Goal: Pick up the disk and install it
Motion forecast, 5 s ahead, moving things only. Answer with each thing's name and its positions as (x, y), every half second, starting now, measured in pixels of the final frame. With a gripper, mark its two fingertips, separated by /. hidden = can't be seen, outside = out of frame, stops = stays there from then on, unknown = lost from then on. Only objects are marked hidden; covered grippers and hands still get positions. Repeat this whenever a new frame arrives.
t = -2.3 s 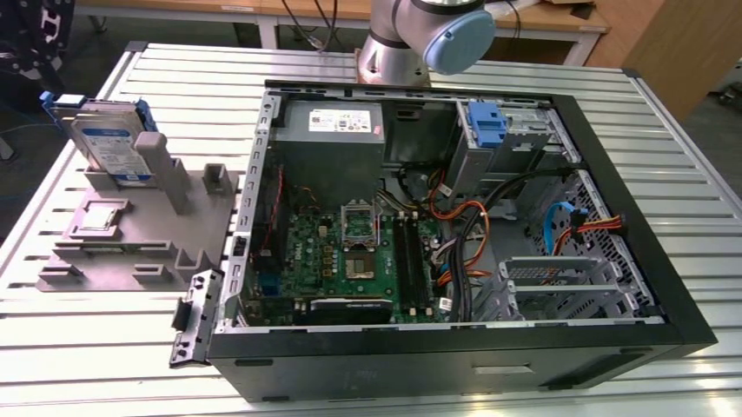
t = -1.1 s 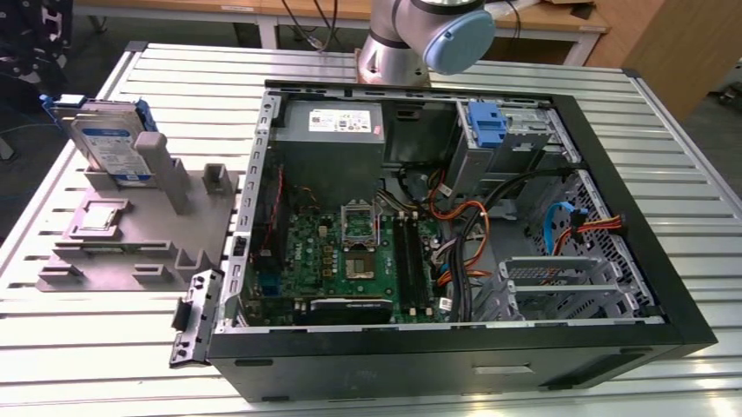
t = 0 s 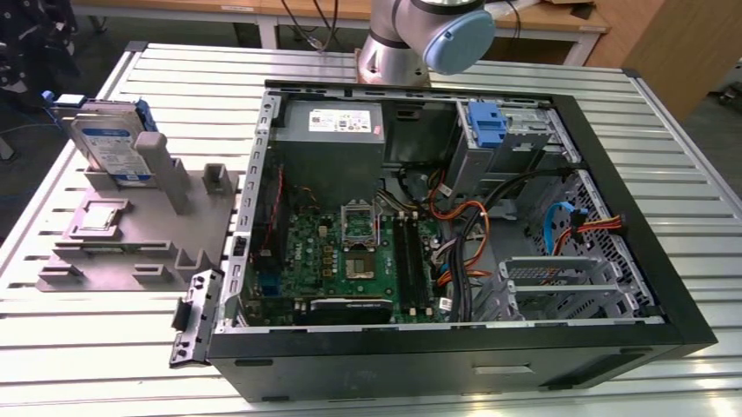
gripper: (72, 83)/(44, 108) (73, 81)/(42, 109) (73, 81)/(42, 109) (72, 82)/(44, 111) (74, 85)/(48, 114) (80, 89)/(55, 118) (81, 94)/(59, 123) (83, 98)/(62, 127) (84, 105)/(68, 130) (85, 110)/(72, 132) (85, 112)/(73, 133)

